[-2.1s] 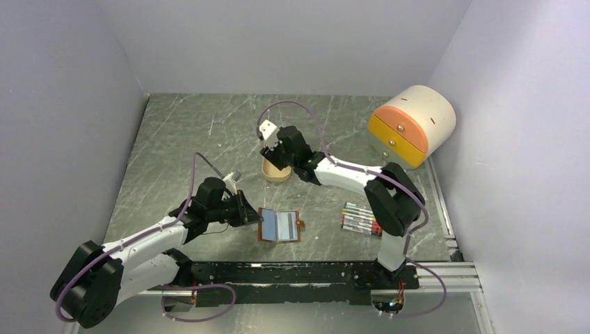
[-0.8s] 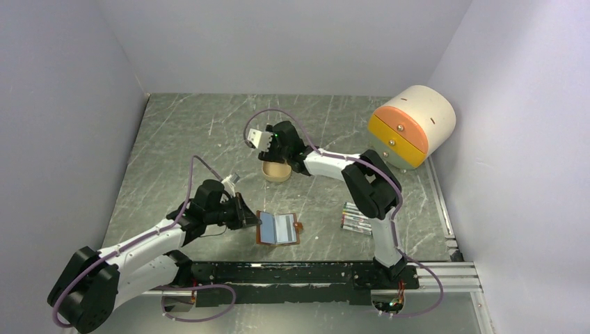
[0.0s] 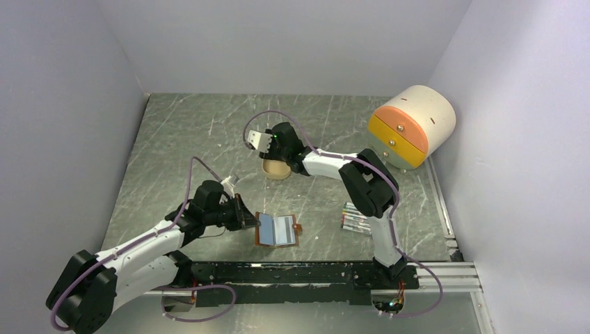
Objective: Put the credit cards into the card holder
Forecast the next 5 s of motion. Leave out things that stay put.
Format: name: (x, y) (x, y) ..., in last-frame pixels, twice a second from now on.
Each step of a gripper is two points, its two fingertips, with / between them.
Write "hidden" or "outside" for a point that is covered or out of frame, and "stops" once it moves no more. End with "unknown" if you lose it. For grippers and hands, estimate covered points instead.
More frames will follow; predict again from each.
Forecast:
grey credit card with black stripe: hidden hidden hidden hidden hidden (277, 176) (284, 213) (285, 221) stops
robot's right gripper: (275, 149)/(279, 137) (276, 148)/(278, 138) (277, 145)/(278, 140) (278, 141)/(278, 141) (274, 144)/(274, 144) (272, 167)/(272, 167) (284, 211)/(284, 211) stops

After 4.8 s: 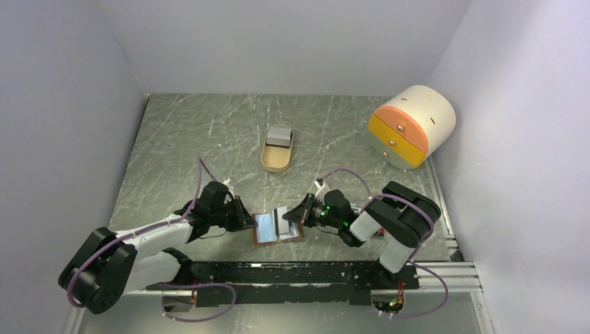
robot's right gripper: (283, 216)/(284, 216) (283, 215)/(283, 215) (284, 212)/(284, 212) (284, 212)/(284, 212) (282, 215)/(282, 215) (282, 220)/(283, 220) (279, 222)/(282, 223) (281, 220)/(286, 221) (280, 221)/(284, 222) (277, 225)/(281, 226) (278, 229)/(281, 229)

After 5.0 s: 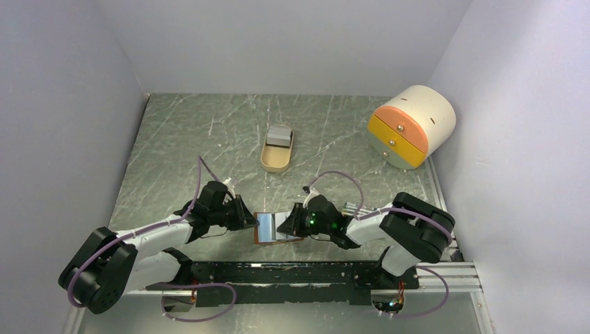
brown card holder: (278, 227) (278, 227) (281, 226) (283, 225) (285, 226) (289, 225) stops
robot's left gripper: (257, 223)/(258, 222) (257, 223)/(258, 223) (257, 223)/(259, 223) (260, 224)/(261, 223) (261, 225)/(265, 224) (258, 224)/(264, 222) (261, 223)/(267, 221) (268, 218)/(271, 216) stops
robot's right gripper: (278, 229)/(280, 230) (275, 229)/(279, 230) (278, 225)/(284, 226) (279, 225)/(287, 225) (280, 225)/(288, 226) (284, 224)/(294, 224) (286, 223)/(297, 223) (286, 222)/(296, 222) (289, 223)/(300, 223) (286, 219)/(297, 219) (280, 221)/(290, 221)

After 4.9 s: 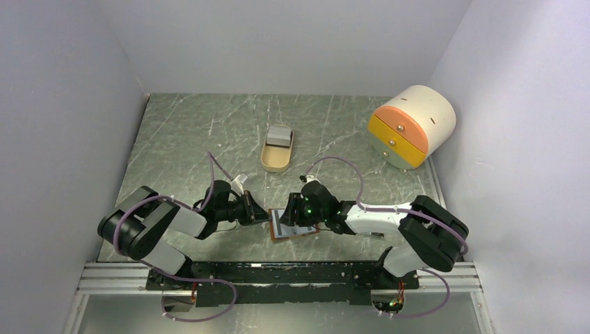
robot's right gripper: (280, 221)/(290, 221) (274, 222)/(285, 222) (273, 223)/(285, 224) (270, 224)/(283, 224) (271, 224)/(283, 223) (273, 223)/(286, 222) (278, 221)/(291, 220) (292, 216)/(306, 216) (278, 223)/(292, 222) (272, 224)/(285, 223) (272, 221)/(285, 220)

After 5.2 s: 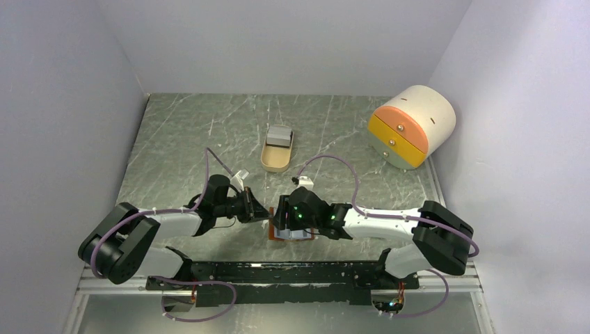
grey credit card with black stripe: (282, 223) (282, 223) (284, 223) (287, 223) (290, 223) (293, 223) (295, 223) (297, 223) (299, 224) stops
robot's right gripper: (272, 222)/(285, 221) (274, 223)/(286, 222) (279, 223)/(291, 222) (280, 223)/(295, 221) (287, 223)/(301, 222) (287, 220)/(302, 218) (288, 220)/(305, 216) (286, 219)/(305, 214) (278, 221)/(295, 216) (283, 224)/(286, 224) (281, 220)/(290, 219)

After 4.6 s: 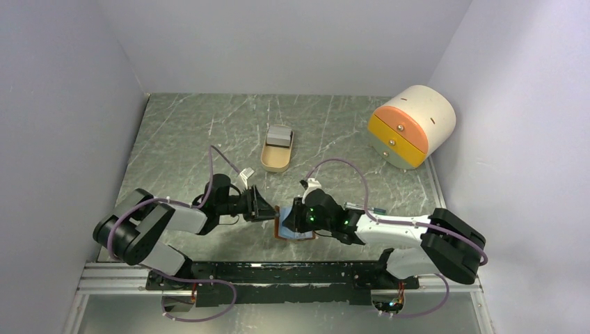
robot's left gripper: (277, 217)/(280, 215) (275, 218)/(276, 218) (272, 220)/(272, 220) stops
robot's right gripper: (283, 223)/(287, 222) (280, 209)/(291, 207) (281, 162)/(296, 154) (272, 146)/(284, 131) (278, 144)/(285, 126) (277, 144)/(282, 126) (278, 141)/(282, 127) (278, 140)/(281, 128) (278, 139)/(280, 129) (277, 132)/(279, 127) (275, 139)/(280, 125)

